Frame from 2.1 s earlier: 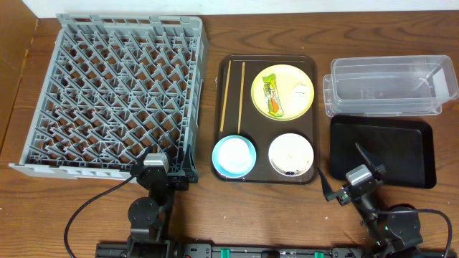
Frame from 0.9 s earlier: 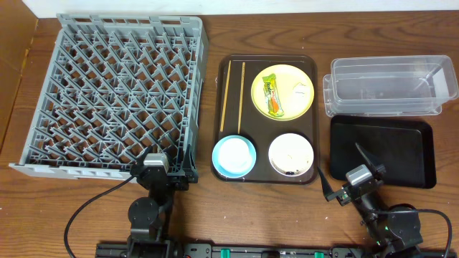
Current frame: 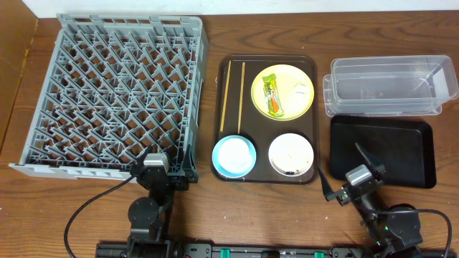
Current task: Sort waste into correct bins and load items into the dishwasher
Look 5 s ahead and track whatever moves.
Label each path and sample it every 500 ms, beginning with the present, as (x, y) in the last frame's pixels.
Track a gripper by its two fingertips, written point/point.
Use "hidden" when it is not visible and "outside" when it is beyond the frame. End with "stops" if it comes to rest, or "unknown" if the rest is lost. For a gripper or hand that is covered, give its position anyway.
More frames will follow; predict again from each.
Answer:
green and orange snack wrapper: (273, 95) (273, 95) (273, 95) (273, 95) (273, 95) (273, 95) (286, 87) (334, 60) (367, 81) (361, 91) (367, 92)
robot's left gripper: (152, 147)/(188, 146) (154, 146)/(190, 147) (169, 139)/(205, 148) (167, 131)/(203, 136) (176, 117)/(210, 115) stops
robot's right gripper: (318, 165)/(354, 145) (318, 165)/(354, 145) (320, 156)/(357, 137) (305, 120)/(340, 102) (275, 105)/(306, 93) (253, 92)/(283, 83) (275, 102)/(275, 102) (340, 68)/(340, 68) (368, 84)/(368, 84) (347, 65)/(358, 74) (280, 84)/(295, 80)

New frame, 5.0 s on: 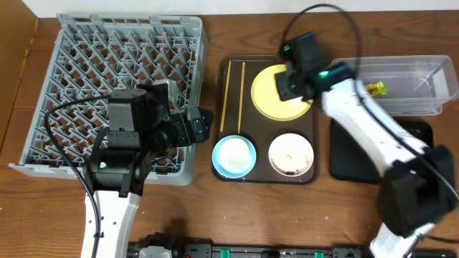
pale pink bowl: (291, 154) (291, 154) (291, 154) (291, 154) (291, 154) (291, 154) (294, 153) (312, 140) (343, 128) (357, 132) (358, 131)
rice and food scraps: (291, 156) (291, 156) (291, 156) (291, 156) (291, 156) (291, 156) (294, 155) (312, 142) (344, 139) (362, 157) (367, 158)
robot's right gripper: (280, 84)/(295, 80) (301, 94)/(301, 94) (344, 57)/(344, 57) (366, 61)/(381, 69) (287, 115)/(304, 111) (268, 164)/(280, 158) (278, 162)/(278, 162) (285, 138)/(285, 138) (338, 124)/(338, 124) (359, 132)/(359, 132) (357, 132)/(357, 132)

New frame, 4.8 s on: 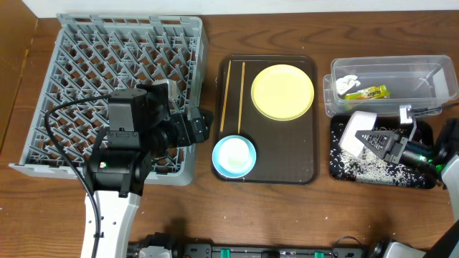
pale pink bowl: (358, 133) (358, 128) (358, 131) (355, 136) (338, 142) (301, 148) (294, 150) stops
white cup: (234, 154) (234, 154) (234, 154) (234, 154) (234, 154) (234, 154) (234, 154) (234, 154) (234, 154) (236, 139) (238, 125)
robot's left gripper: (178, 120)/(211, 114) (178, 120)/(211, 114) (178, 120)/(211, 114) (178, 120)/(211, 114) (178, 120)/(211, 114) (178, 120)/(211, 114) (178, 120)/(211, 114) (178, 120)/(211, 114) (182, 134)/(214, 127) (159, 136)/(188, 122) (161, 140)/(189, 124)
robot's right gripper: (356, 134)/(356, 134) (358, 129)/(358, 129) (357, 130)/(357, 130) (354, 134)/(354, 134) (318, 142)/(318, 142) (282, 159)/(282, 159) (262, 153)/(274, 144) (250, 147)/(264, 137) (247, 149)/(255, 144) (247, 150)/(247, 150) (253, 139)/(253, 139)

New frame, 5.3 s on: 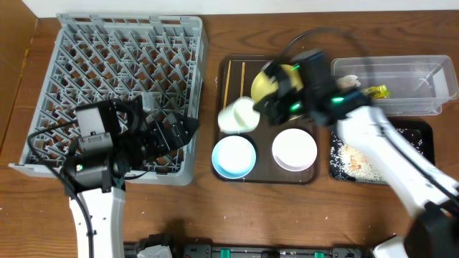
white cup: (239, 116) (235, 109) (229, 116) (226, 115) (224, 116) (221, 118) (186, 113) (117, 139) (89, 150) (88, 153) (87, 154)
robot's left gripper: (171, 138)/(196, 123) (207, 119)/(212, 114) (224, 127)/(226, 126) (226, 127)/(227, 127) (225, 126)/(227, 126) (225, 125)/(227, 125) (176, 126)/(191, 117) (94, 162)/(109, 140) (78, 166)/(87, 143) (84, 170)/(89, 136) (132, 126)/(161, 107)
robot's right gripper: (254, 111)/(254, 111) (251, 96)/(251, 96) (241, 102)/(241, 102) (241, 103)/(241, 103) (233, 109)/(233, 109) (232, 114)/(237, 101) (260, 114)/(276, 110) (256, 125)/(277, 114) (251, 129)/(273, 117) (250, 131)/(272, 118) (255, 122)/(279, 110)

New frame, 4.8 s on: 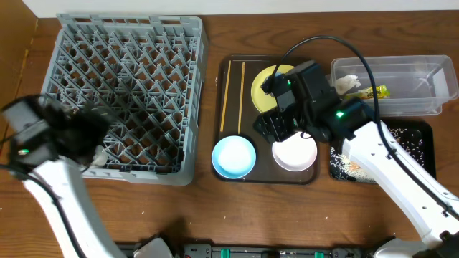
robot's left gripper: (95, 145)/(112, 113) (170, 136)/(206, 133) (175, 137)/(212, 138) (175, 137)/(212, 138) (175, 137)/(212, 138) (175, 137)/(212, 138) (175, 137)/(212, 138) (175, 137)/(212, 138) (178, 118)/(215, 120) (204, 93)/(237, 96) (229, 103)/(251, 108)
robot's right gripper: (255, 126)/(275, 115) (254, 117)/(280, 106) (252, 119)/(283, 107) (272, 113)/(307, 95) (333, 122)/(378, 108) (364, 155)/(409, 154) (365, 145)/(409, 147) stops

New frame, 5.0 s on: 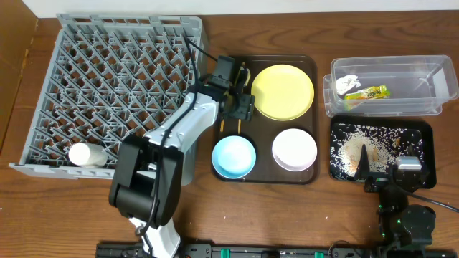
wooden chopstick: (241, 97) (241, 97) (241, 97) (245, 97) (234, 91) hidden hidden hidden hidden hidden hidden
robot's left gripper: (229, 103)/(251, 108) (234, 112)/(247, 114) (236, 113)/(242, 113) (243, 116)/(246, 116) (230, 115)/(232, 115) (185, 84)/(187, 84) (178, 102)/(184, 102) (195, 98)/(208, 99) (221, 93)/(232, 95) (224, 101)/(231, 103) (223, 108)/(234, 111)

